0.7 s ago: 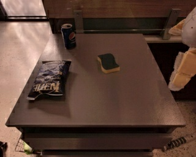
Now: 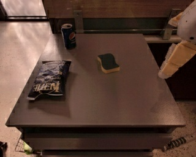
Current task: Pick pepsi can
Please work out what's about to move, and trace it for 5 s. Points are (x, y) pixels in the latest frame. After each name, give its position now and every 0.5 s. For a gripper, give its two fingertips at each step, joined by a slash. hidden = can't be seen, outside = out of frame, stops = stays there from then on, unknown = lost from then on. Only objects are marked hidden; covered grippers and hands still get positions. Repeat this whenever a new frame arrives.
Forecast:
robot gripper with yellow fingers: (161, 75)/(169, 22) (140, 55)/(157, 9) (117, 39)/(136, 2) (97, 29)/(115, 0) (88, 31)/(106, 4) (84, 32)/(101, 8) (83, 33)/(100, 10) (76, 37)/(92, 16) (69, 41)/(84, 22) (64, 41)/(78, 25) (62, 39)/(71, 28)

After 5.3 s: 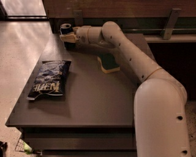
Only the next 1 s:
blue pepsi can: (68, 36) (67, 35) (65, 29)
robot gripper with yellow fingers: (61, 37)/(66, 30) (59, 36)/(64, 29) (58, 30)/(63, 23)

